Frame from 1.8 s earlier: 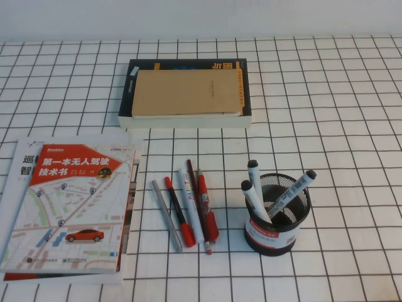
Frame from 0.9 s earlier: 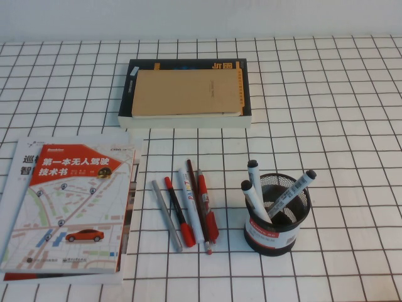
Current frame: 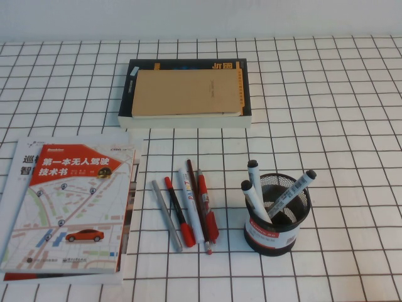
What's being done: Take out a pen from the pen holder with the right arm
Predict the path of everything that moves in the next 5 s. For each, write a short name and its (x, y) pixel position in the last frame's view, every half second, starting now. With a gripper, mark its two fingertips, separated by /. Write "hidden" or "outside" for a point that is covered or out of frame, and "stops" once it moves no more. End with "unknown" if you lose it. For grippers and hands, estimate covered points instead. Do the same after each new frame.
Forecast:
black robot gripper: outside outside outside outside (333, 189)/(343, 182) (318, 186)/(336, 179) (323, 187)/(354, 182) (310, 181)/(340, 179) (297, 175)/(325, 176) (288, 170)/(315, 172) (289, 170)/(305, 170)

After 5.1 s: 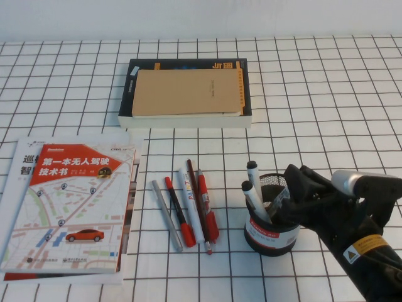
white marker with black cap: (281, 199) (286, 188) (300, 188) (276, 184) (224, 209) (220, 200) (219, 203) (225, 209) (234, 206) stops
white marker with black cap: (258, 200) (262, 208) (288, 200) (271, 199) stops
white marker with black cap: (263, 214) (269, 218) (297, 214) stops
black robot gripper: (290, 170)/(303, 170) (296, 155)/(310, 154) (310, 141)/(327, 137) (269, 130)/(285, 121) (202, 159)/(217, 155) (202, 163)/(217, 159) (203, 173)/(220, 169) (200, 178)/(221, 176) (197, 130)/(218, 126) (294, 180)/(311, 174) (354, 219)/(368, 213)

